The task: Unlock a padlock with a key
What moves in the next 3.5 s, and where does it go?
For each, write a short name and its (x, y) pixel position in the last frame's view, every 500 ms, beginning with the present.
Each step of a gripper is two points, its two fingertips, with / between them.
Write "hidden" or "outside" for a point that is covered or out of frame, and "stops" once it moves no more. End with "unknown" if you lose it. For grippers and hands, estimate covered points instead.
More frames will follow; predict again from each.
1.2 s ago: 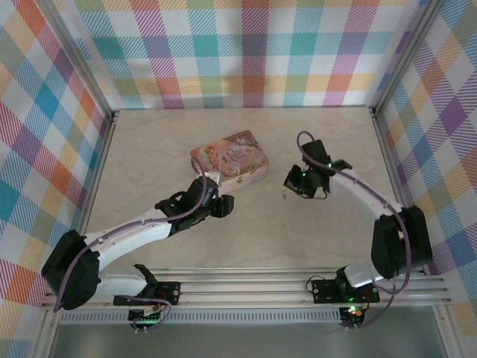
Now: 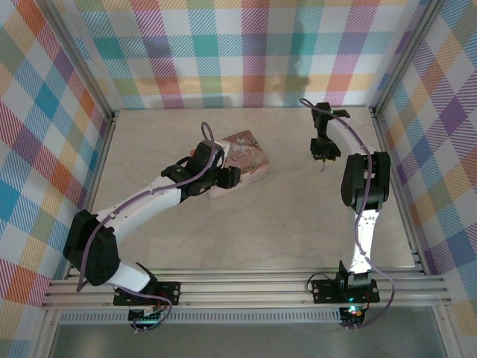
robot's left gripper: (221, 167)/(236, 172) (208, 162)/(229, 169) (149, 161)/(178, 160) (142, 179)/(169, 175) (145, 181)/(172, 178) (150, 172)/(175, 171) stops
robot's right gripper: (325, 157)/(331, 157) (325, 157)/(339, 157) (329, 159)/(359, 164) (325, 177)/(353, 180) (323, 177)/(349, 179) (324, 166)/(349, 168) stops

